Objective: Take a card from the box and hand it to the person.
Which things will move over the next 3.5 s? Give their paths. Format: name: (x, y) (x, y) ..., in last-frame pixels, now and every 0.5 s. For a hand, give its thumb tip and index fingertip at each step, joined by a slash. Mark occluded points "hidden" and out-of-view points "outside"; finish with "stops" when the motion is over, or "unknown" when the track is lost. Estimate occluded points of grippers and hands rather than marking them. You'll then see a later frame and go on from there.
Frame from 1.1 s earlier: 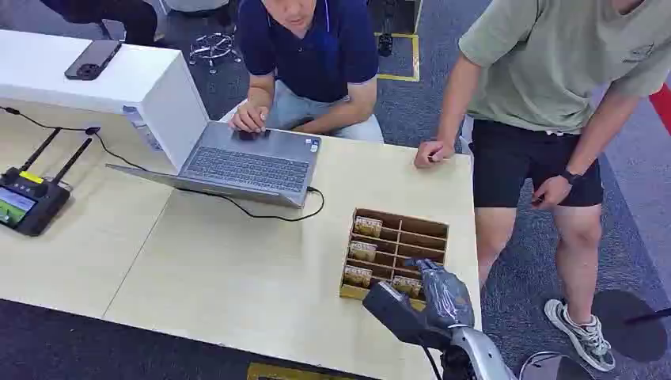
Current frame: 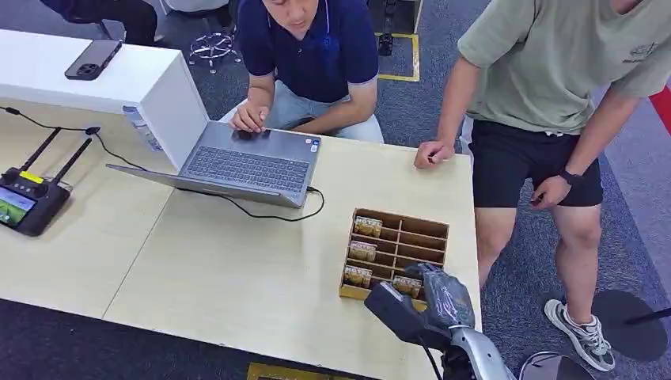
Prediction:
gold printed card pack: (407, 288) (407, 290) (408, 294) (412, 287) (417, 271) (423, 255) (442, 196) (434, 191)
robot hand: (411, 303)/(404, 269) (412, 300)/(404, 278) (413, 300)/(405, 285) (417, 290)/(411, 278) (422, 274)/(420, 263) (427, 257)/(429, 248) (440, 207)/(440, 199) (436, 202)/(436, 192)
right hand of person in navy shirt: outside outside outside outside outside (342, 132)/(349, 141) (410, 184)/(434, 192) (421, 188)/(436, 190)

